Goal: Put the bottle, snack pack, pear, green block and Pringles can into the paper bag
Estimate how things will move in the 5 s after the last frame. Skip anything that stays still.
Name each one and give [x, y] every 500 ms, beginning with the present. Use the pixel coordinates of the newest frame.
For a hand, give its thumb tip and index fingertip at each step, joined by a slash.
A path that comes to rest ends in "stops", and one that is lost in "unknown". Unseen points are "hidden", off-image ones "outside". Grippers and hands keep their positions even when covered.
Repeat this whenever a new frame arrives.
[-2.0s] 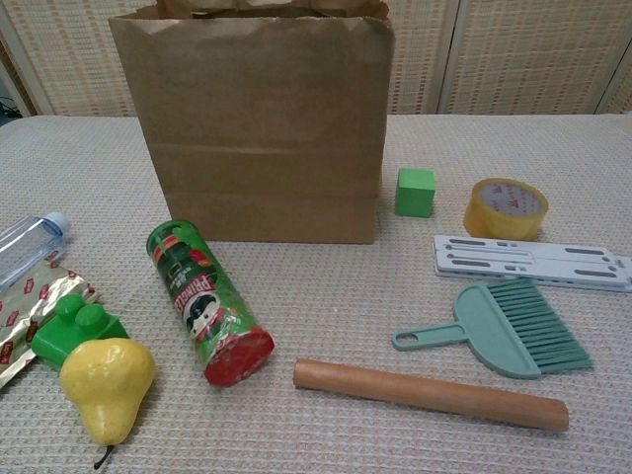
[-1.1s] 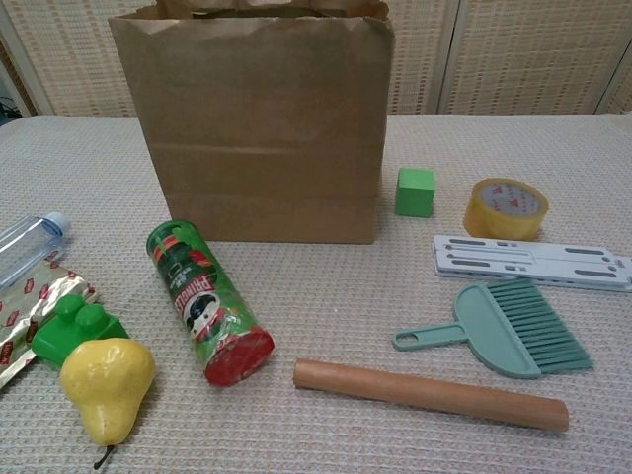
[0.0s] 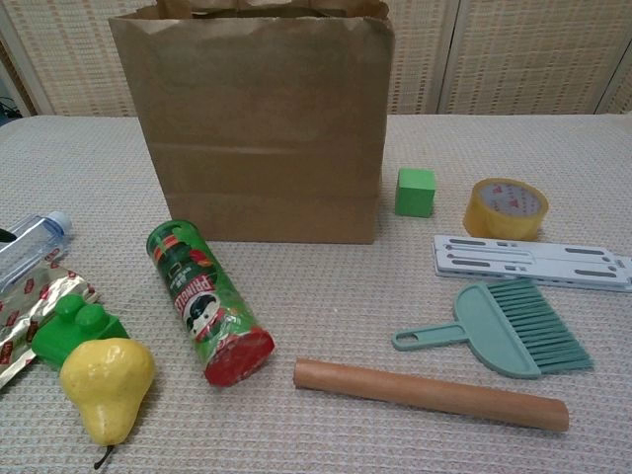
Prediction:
clear plastic water bottle: [16, 255] [18, 248] [16, 248] [12, 251] [11, 253] [12, 256] [9, 244] [3, 197] [2, 117] [14, 34] [75, 2]
left five-fingered robot hand: [0, 296]/[15, 238] [0, 286]/[11, 224] outside outside outside outside outside outside outside outside outside

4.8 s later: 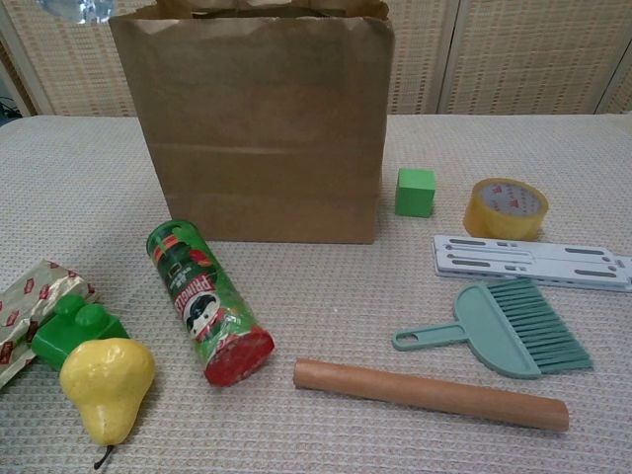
gold foil snack pack: [28, 319] [28, 319] [28, 319] [28, 319] [28, 319] [28, 319] [28, 319] [28, 319] [29, 319] [39, 314] [24, 299]
left five-fingered robot hand: outside outside [214, 16]/[247, 0] outside [0, 64]/[41, 18] [0, 212]/[32, 151] [0, 318]/[25, 251] outside [0, 375]/[38, 310] [0, 371]/[55, 307] [0, 334]/[31, 276]

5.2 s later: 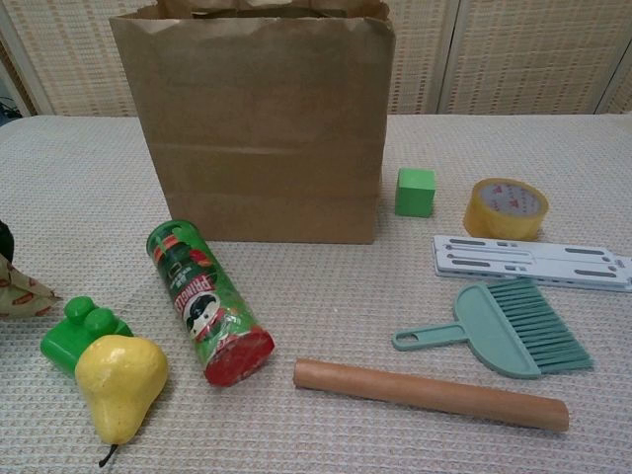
gold foil snack pack: [10, 291] [3, 78] hidden [242, 3] [267, 8] hidden hidden hidden hidden hidden hidden
left five-fingered robot hand: [0, 311]/[8, 257] outside outside outside outside outside outside outside outside [0, 415]/[16, 308] [0, 449]/[95, 337]

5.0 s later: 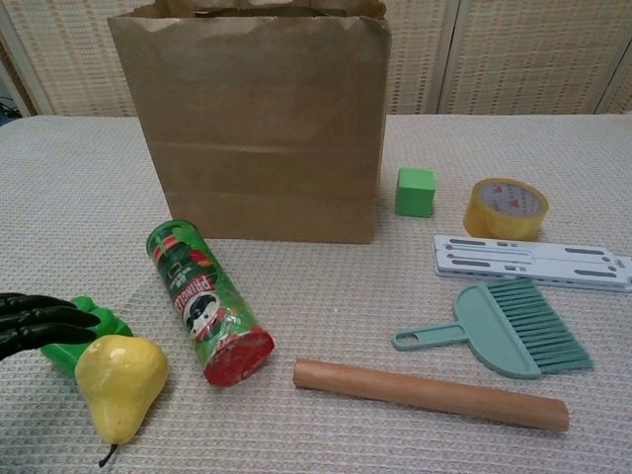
yellow pear: [120, 384] [122, 385] [129, 387] [127, 392] [122, 368] [130, 260] hidden hidden hidden hidden hidden
green studded toy block: [86, 340] [86, 340] [78, 347] [59, 366] [43, 369] stops
left five-fingered robot hand: [0, 449]/[95, 337] [51, 467]/[162, 360] [85, 452]/[183, 356] [92, 435]/[178, 359] [88, 409]/[170, 333] [109, 300]/[171, 225] outside outside outside [263, 1]/[311, 0] [158, 0]/[217, 0]

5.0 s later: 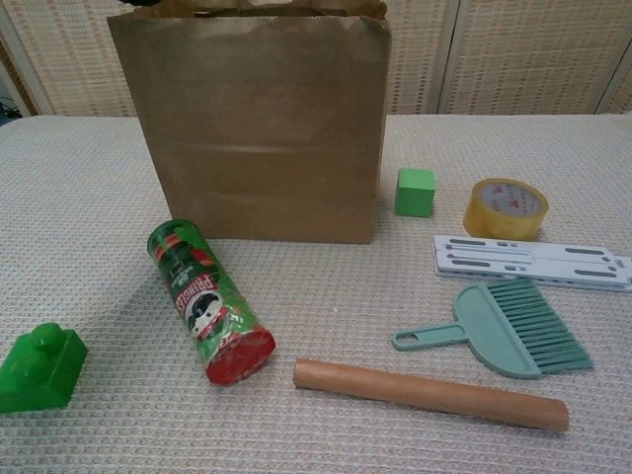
green studded toy block: [41, 370] [41, 370] [41, 370] [41, 370] [40, 371] [38, 337] [31, 239] [60, 56] [179, 17] [243, 4] hidden
left five-fingered robot hand: [158, 0]/[217, 0] [11, 144]/[77, 63] [3, 330]/[57, 240] [0, 414]/[71, 319] [0, 417]/[90, 325] [0, 377]/[83, 293] [0, 275]/[62, 195] [45, 81]/[61, 9] [157, 23]/[201, 3] [229, 15]/[275, 0] [228, 9]/[277, 0]

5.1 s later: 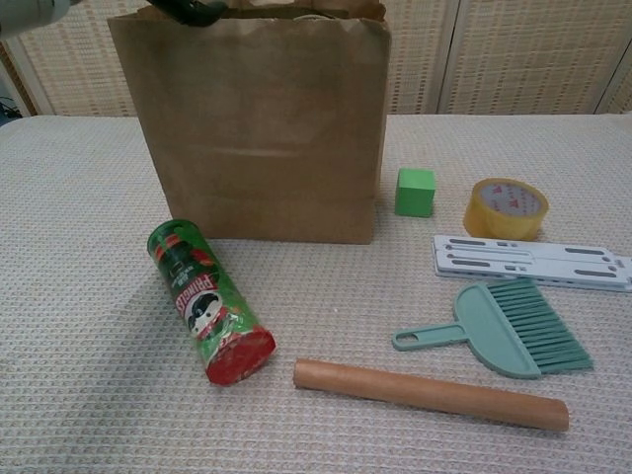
green Pringles can: [209, 302] [209, 302] [209, 302] [209, 302] [212, 301] [221, 291] [221, 279] [176, 267] [123, 161] [89, 4] [186, 1]
left five-fingered robot hand: [225, 7]/[276, 0] [97, 35]/[136, 29] [11, 156]/[54, 120] [75, 295]/[179, 238] [172, 329]/[281, 300] [200, 314]/[298, 292] [200, 304]/[285, 282] [156, 289]/[232, 274] outside outside outside

